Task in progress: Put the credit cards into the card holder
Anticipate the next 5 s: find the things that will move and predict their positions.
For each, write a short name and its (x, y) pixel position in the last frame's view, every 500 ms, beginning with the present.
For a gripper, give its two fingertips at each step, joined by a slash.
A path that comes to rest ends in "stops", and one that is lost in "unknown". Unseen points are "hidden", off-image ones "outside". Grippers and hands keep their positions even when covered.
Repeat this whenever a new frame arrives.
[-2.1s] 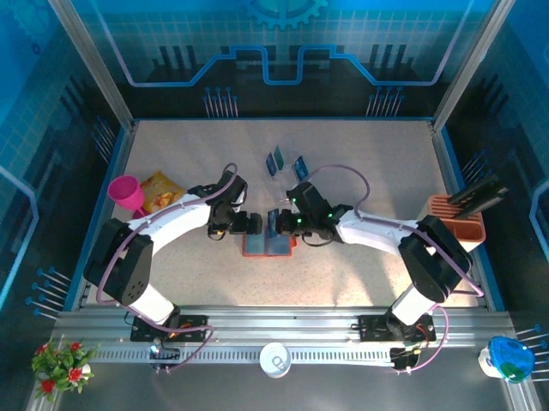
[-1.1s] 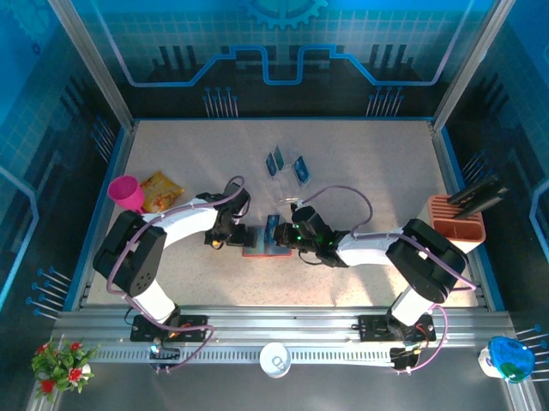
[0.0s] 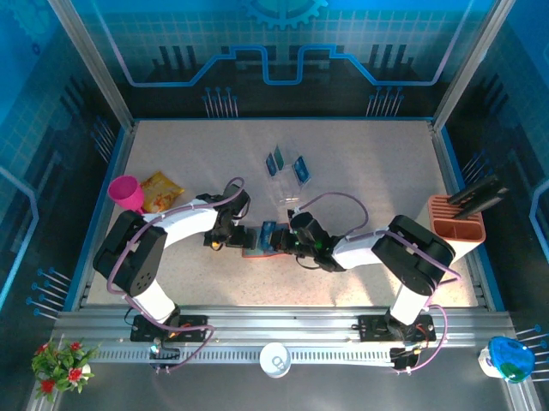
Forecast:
blue credit card: (268, 235) (267, 239) (267, 242) (263, 242) (260, 243) (258, 243) (255, 244) (253, 244) (251, 244) stops
robot's left gripper: (219, 244)/(248, 246) (219, 244)/(248, 247) (219, 244)/(248, 247) (219, 244)/(248, 247) (218, 240)/(247, 241) (209, 238)/(238, 233) (208, 248)/(237, 244) (207, 248)/(236, 245) (208, 243)/(237, 239) (204, 243)/(234, 239) (204, 247)/(233, 244)
robot's right gripper: (272, 239)/(272, 239) (272, 243)/(273, 243) (272, 247)/(273, 247) (269, 247)/(269, 248) (265, 246)/(273, 247) (267, 236)/(269, 236) (263, 243)/(263, 243) (254, 245)/(254, 245) (260, 239)/(260, 239) (263, 244)/(263, 244) (259, 243)/(259, 243)

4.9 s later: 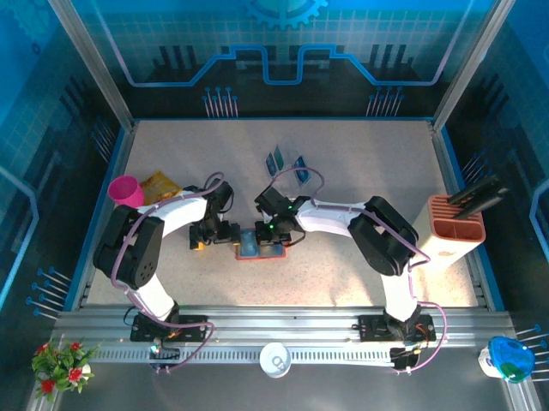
robot's left gripper: (204, 247)/(233, 244) (204, 248)/(233, 245) (205, 228)/(235, 223) (218, 222)/(246, 216) (236, 242)/(265, 240) (238, 242)/(266, 240) (237, 242)/(266, 240) (235, 244)/(263, 243) (234, 245)/(262, 245) stops
robot's right gripper: (260, 244)/(261, 244) (257, 244)/(257, 244) (263, 232)/(266, 232) (280, 228)/(283, 228) (280, 231)/(283, 231) (278, 230)/(281, 230) (278, 230)/(280, 230) (275, 234)/(277, 234) (273, 234)/(274, 234) (272, 232)/(274, 232) (273, 231)/(278, 232)

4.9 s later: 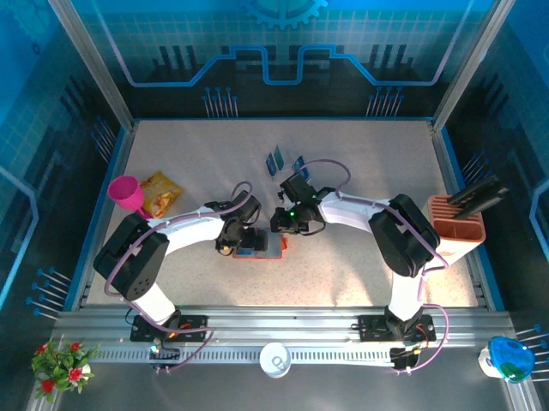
orange card holder: (259, 243) (259, 243) (257, 243) (256, 245) (256, 245) (255, 244) (254, 244) (250, 246) stops
blue credit card: (244, 242) (244, 242) (243, 242) (241, 244) (241, 244) (241, 243) (240, 243) (236, 244) (233, 246) stops
robot's left gripper: (231, 245)/(260, 247) (229, 244)/(258, 246) (228, 239)/(257, 243) (225, 244)/(253, 248) (224, 244)/(253, 248) (224, 244)/(253, 248) (223, 244)/(252, 248) (216, 226)/(245, 224) (203, 218)/(232, 210) stops
robot's right gripper: (274, 230)/(279, 231) (274, 234)/(274, 234) (267, 236)/(267, 236) (266, 237)/(266, 237) (266, 232)/(272, 232) (266, 236)/(272, 237) (263, 235)/(268, 236) (254, 234)/(260, 236) (231, 233)/(241, 234) (228, 240)/(238, 241) (226, 234)/(237, 236)

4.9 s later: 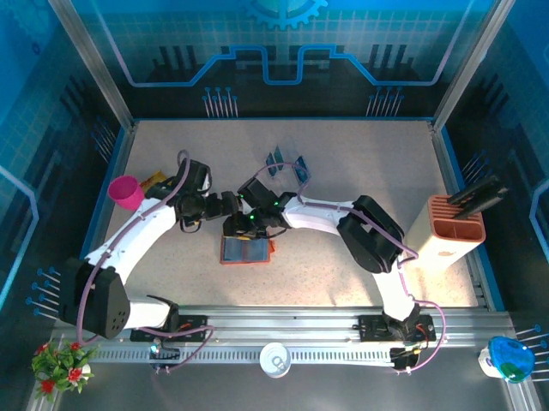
orange card holder: (246, 248) (246, 248) (245, 248) (245, 248) (245, 248) (245, 247) (269, 246) stops
blue credit card: (232, 248) (232, 248) (232, 248) (232, 248) (232, 248) (232, 248) (255, 246) stops
robot's right gripper: (226, 235)/(238, 237) (224, 238)/(235, 240) (224, 240)/(235, 242) (247, 225)/(258, 227) (270, 239)/(283, 238) (277, 242)/(277, 242) (296, 237)/(304, 237) (296, 189)/(326, 188) (295, 159)/(323, 158) (274, 152)/(284, 151) (275, 179)/(281, 177)

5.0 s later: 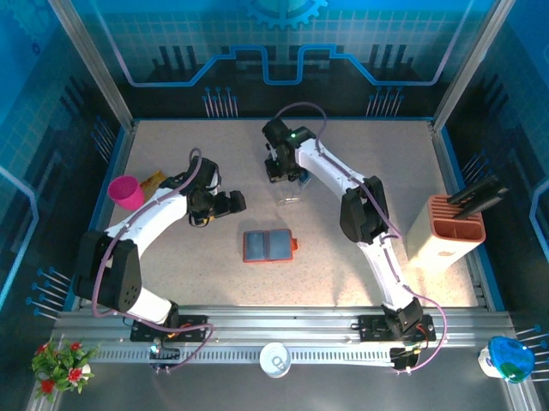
blue credit card: (301, 170) hidden hidden hidden hidden hidden hidden (315, 167) (315, 167) (315, 167) hidden
clear acrylic card stand: (286, 174) (287, 176) (287, 176) (287, 176) (287, 176) (290, 176) (293, 175) stops
robot's right gripper: (275, 180)/(281, 178) (287, 193)/(292, 191) (297, 203)/(302, 202) (296, 192)/(302, 191) (274, 190)/(280, 188) (284, 199)/(289, 197) (303, 194)/(309, 192) (276, 158)/(288, 154) (276, 170)/(287, 165) (276, 169)/(285, 164) (275, 171)/(282, 167)

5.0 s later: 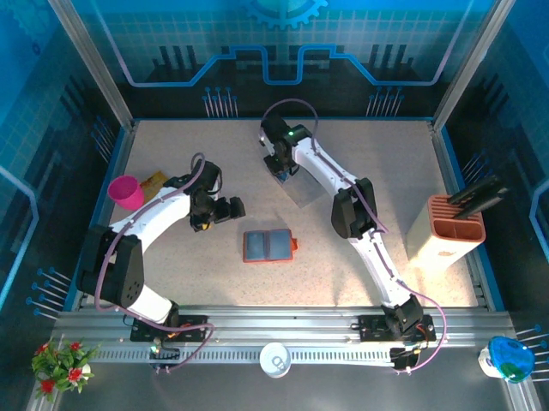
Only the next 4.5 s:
blue credit card: (278, 172) (278, 172) (278, 172) (278, 172) (278, 172) (277, 169) (274, 164) (274, 170) (279, 212) (271, 230)
robot's left gripper: (212, 225)/(240, 216) (212, 225)/(240, 216) (212, 225)/(240, 216) (212, 225)/(240, 216) (212, 225)/(240, 216) (212, 225)/(240, 217) (210, 228)/(238, 219) (211, 234)/(239, 226) (220, 239)/(249, 237) (221, 242)/(250, 243)
robot's right gripper: (275, 171)/(282, 167) (275, 174)/(280, 171) (275, 174)/(280, 171) (275, 173)/(280, 171) (276, 173)/(280, 171) (276, 169)/(277, 169) (266, 149)/(267, 149) (281, 174)/(282, 174) (288, 216)/(288, 216) (274, 231)/(274, 231)

